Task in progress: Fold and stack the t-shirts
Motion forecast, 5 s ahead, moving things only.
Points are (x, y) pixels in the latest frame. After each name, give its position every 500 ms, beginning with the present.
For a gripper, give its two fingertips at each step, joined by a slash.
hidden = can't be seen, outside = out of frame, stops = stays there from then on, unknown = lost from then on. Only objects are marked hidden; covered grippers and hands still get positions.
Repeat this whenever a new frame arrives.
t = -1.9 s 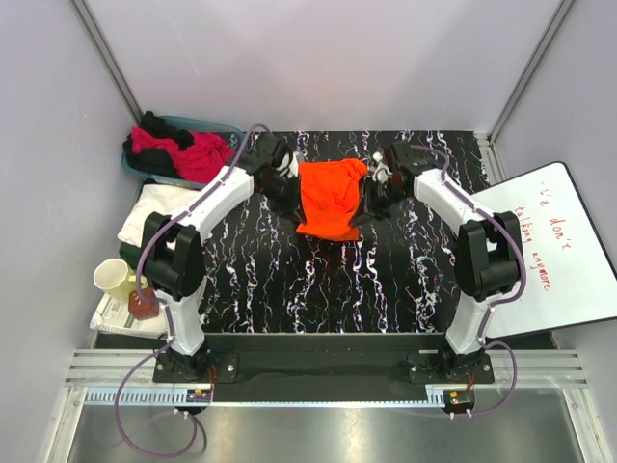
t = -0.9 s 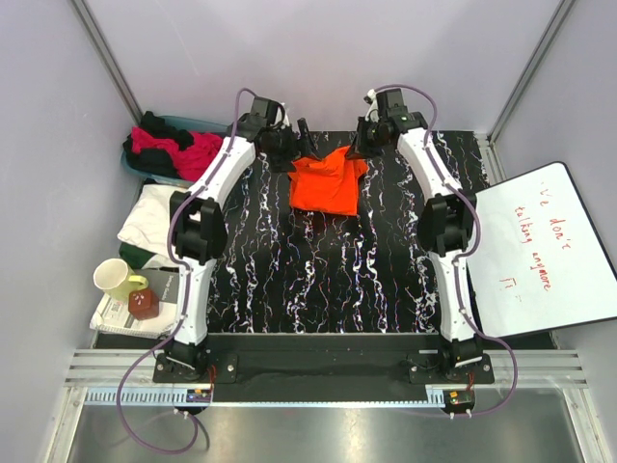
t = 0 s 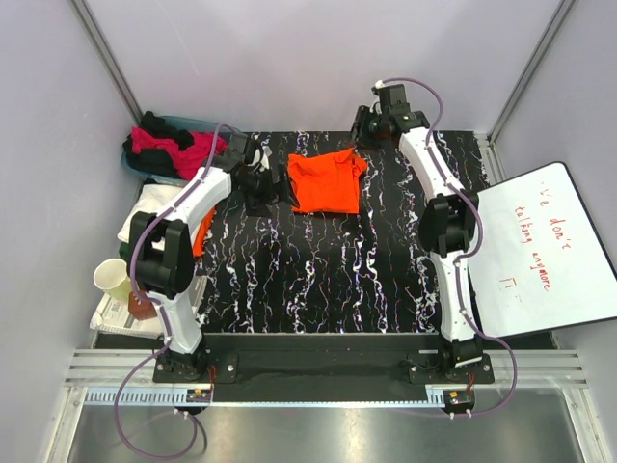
robot's left gripper: (272, 215)/(298, 205) (267, 231)/(294, 221) (264, 236)/(291, 227) (266, 219)/(293, 211) (288, 179)/(311, 169) (300, 171)/(315, 159) (305, 159)/(310, 154) (309, 155)/(309, 155) (294, 156)/(296, 153) (277, 165)/(295, 150) (181, 167)/(209, 148)
robot's right gripper: (344, 145)/(355, 148) (318, 163)/(318, 163) (328, 163)/(328, 163) (335, 169)/(335, 169) (337, 163)/(337, 163) (339, 168)/(339, 168) (340, 170)/(340, 170) (340, 171)/(340, 171) (341, 174)/(341, 174) (338, 178)/(339, 179) (260, 201)/(282, 207)

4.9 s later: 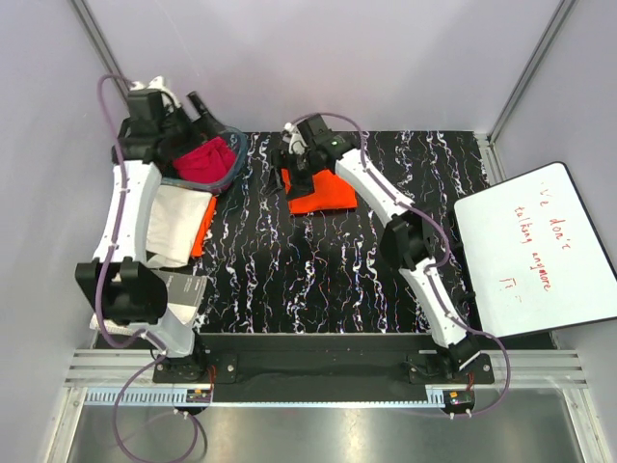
folded white and green t-shirt: (162, 227) (162, 227) (162, 227) (162, 227) (163, 227) (164, 228) (172, 229) (219, 231) (236, 232) stops
folded orange t-shirt: (174, 224) (174, 224) (174, 224) (174, 224) (175, 224) (176, 226) (184, 227) (230, 228) (247, 228) stops
robot's left gripper: (198, 144)/(225, 128) (168, 204)/(197, 186) (178, 236)/(209, 228) (188, 231)/(219, 235) (179, 237)/(187, 238) (175, 245)/(175, 245) (206, 246)/(206, 246) (257, 243)/(257, 243) (266, 241)/(294, 241) (269, 206)/(300, 204) (256, 198)/(286, 192)
robot's right gripper: (266, 196)/(287, 199) (238, 209)/(256, 222) (249, 209)/(269, 222) (311, 147)/(330, 161) (340, 142)/(358, 157) (340, 140)/(359, 156) (340, 141)/(359, 157) (341, 142)/(360, 158) (342, 148)/(362, 164) (349, 175)/(369, 188) (346, 187)/(366, 200)

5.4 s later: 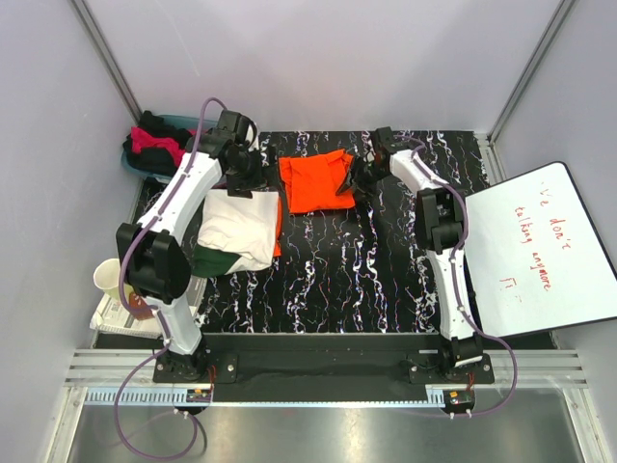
orange t-shirt: (319, 182) (331, 187) (344, 193) (348, 195) (346, 196) (346, 197) (346, 216) (346, 239) stops
robot's left gripper: (252, 196)/(283, 189) (248, 200)/(278, 193) (254, 205)/(283, 198) (283, 212)/(310, 205) (292, 204)/(318, 197) (288, 213)/(314, 207) (284, 209)/(309, 202) (287, 209)/(312, 202) (298, 241)/(321, 232) (314, 245)/(335, 236) (333, 248)/(333, 248)
robot's right gripper: (338, 195)/(348, 201) (347, 213)/(347, 213) (380, 210)/(380, 210) (370, 197)/(396, 199) (380, 168)/(382, 168) (337, 196)/(337, 196) (331, 214)/(331, 214) (347, 250)/(347, 250) (342, 228)/(342, 228) (346, 233)/(346, 233) (348, 232)/(348, 232)

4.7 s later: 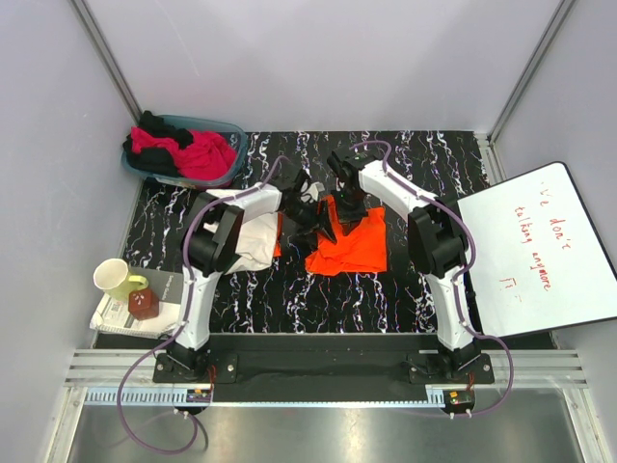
orange t-shirt: (348, 239) (347, 238) (311, 229) (272, 217) (242, 222) (239, 229) stops
robot's left gripper: (324, 247)/(336, 242) (326, 244)/(327, 243) (294, 228)/(295, 228) (265, 210)/(266, 210) (226, 221)/(227, 221) (211, 242)/(238, 233) (199, 235)/(231, 224) (193, 236)/(223, 223) (207, 232)/(219, 227) (212, 228)/(215, 227) (213, 229)/(216, 227)
robot's right gripper: (346, 234)/(346, 234) (354, 226)/(358, 226) (350, 218)/(379, 217) (351, 223)/(381, 220) (350, 225)/(380, 221) (349, 225)/(378, 222) (315, 213)/(339, 213) (270, 226)/(287, 227) (277, 235)/(287, 236) (279, 240)/(289, 242) (274, 236)/(288, 238)

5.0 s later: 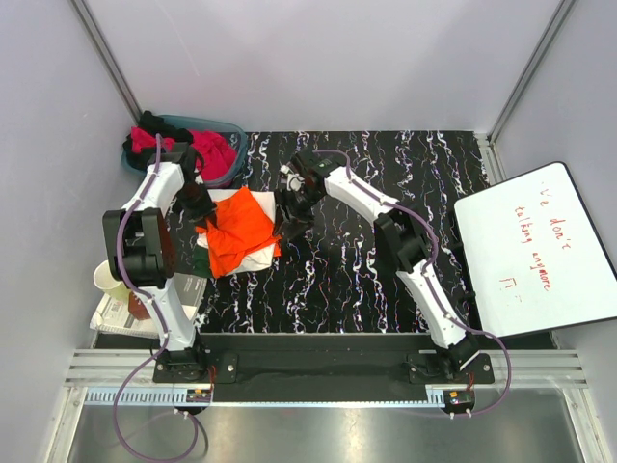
robot's left gripper: (213, 229)/(216, 228) (213, 230)/(216, 229) (214, 232)/(217, 230) (214, 231)/(217, 230) (216, 220)/(219, 218) (228, 203)/(230, 202) (208, 217)/(237, 207) (204, 217)/(234, 205) (221, 225)/(234, 220) (226, 221)/(226, 220) (216, 231)/(217, 231)
robot's right gripper: (274, 236)/(288, 238) (267, 226)/(278, 228) (268, 229)/(277, 232) (272, 234)/(272, 234) (276, 233)/(276, 233) (276, 237)/(276, 237) (269, 253)/(287, 255) (274, 252)/(298, 250) (291, 223)/(316, 225) (298, 219)/(323, 221) (298, 221)/(323, 224)

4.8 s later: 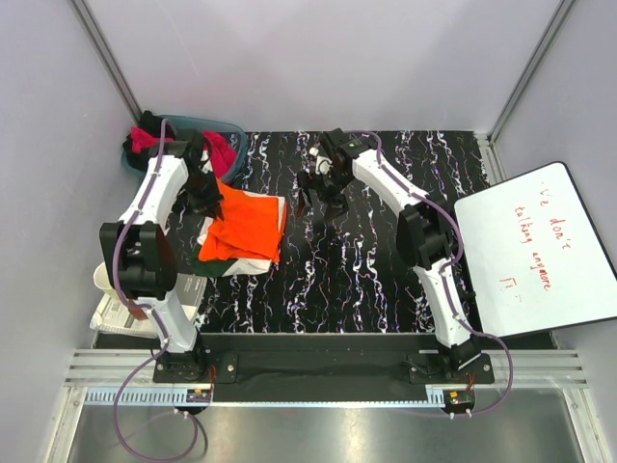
robot's left gripper: (221, 218)/(221, 218) (192, 246)/(222, 234) (229, 212)/(229, 212) (272, 216)/(272, 216) (279, 240)/(279, 240) (276, 238)/(276, 238) (240, 191)/(263, 182) (249, 204)/(279, 206) (281, 227)/(299, 231) (288, 226)/(310, 233) (302, 240)/(302, 240)
robot's right gripper: (298, 220)/(323, 222) (299, 223)/(324, 226) (303, 225)/(327, 228) (311, 223)/(335, 228) (312, 228)/(337, 233) (312, 228)/(336, 233) (321, 212)/(345, 217) (339, 206)/(364, 212) (344, 208)/(370, 215) (346, 213)/(372, 220) (346, 214)/(372, 221)

